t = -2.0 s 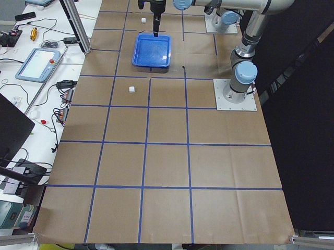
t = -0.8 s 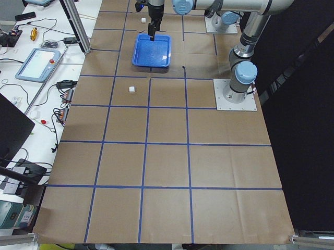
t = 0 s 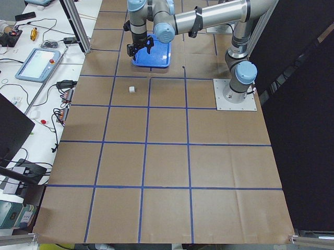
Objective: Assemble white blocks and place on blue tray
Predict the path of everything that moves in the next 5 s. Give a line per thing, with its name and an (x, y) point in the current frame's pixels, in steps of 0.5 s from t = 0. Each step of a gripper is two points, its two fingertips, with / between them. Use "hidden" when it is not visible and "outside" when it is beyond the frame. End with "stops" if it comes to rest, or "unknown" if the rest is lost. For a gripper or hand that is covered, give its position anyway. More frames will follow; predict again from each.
white block: (131, 89) (131, 89) (131, 89) (131, 89) (131, 89) (137, 76) (144, 63) (150, 50) (152, 51) (155, 52) (156, 53)
robot's left gripper: (135, 61)/(148, 55) (125, 75)/(140, 73) (123, 83)/(137, 83) (127, 89)/(140, 89) (129, 91)/(140, 90) (131, 86)/(136, 86) (136, 63)/(141, 63) (148, 51)/(153, 51) (153, 53)/(157, 54) stops
robot's right gripper: outside outside outside outside outside outside outside outside (146, 9)/(136, 9) (147, 19)/(137, 18) (148, 21)/(138, 20)

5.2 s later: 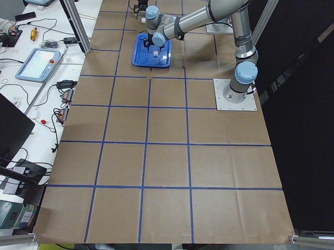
white block: (144, 20) (144, 20) (143, 18) (141, 15) (144, 21) (148, 27) (151, 33) (153, 40) (155, 47) (156, 49) (156, 50)
robot's left gripper: (150, 51)/(160, 51) (152, 42)/(164, 42) (155, 37)/(168, 33) (156, 33)/(167, 27) (158, 34)/(163, 25) (160, 36)/(162, 26) stops
robot's right gripper: (149, 21)/(138, 20) (148, 21)/(140, 20) (145, 22)/(142, 21) (144, 18)/(140, 17) (147, 12)/(143, 12) (152, 23)/(148, 23) (155, 37)/(150, 36) (157, 45)/(153, 45) (158, 49)/(154, 49) (159, 52)/(155, 51) (159, 52)/(155, 51)

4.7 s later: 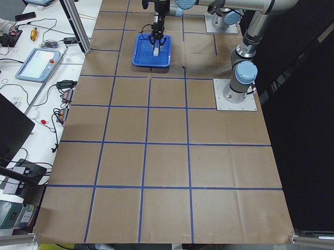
robot's right gripper: (159, 52)/(155, 51) (159, 52)/(155, 51) (159, 52)/(155, 51) (160, 52)/(155, 51) (162, 50)/(152, 49) (160, 47)/(149, 45) (159, 41)/(148, 38) (159, 29)/(150, 25) (158, 18)/(153, 11) (159, 1)/outside outside

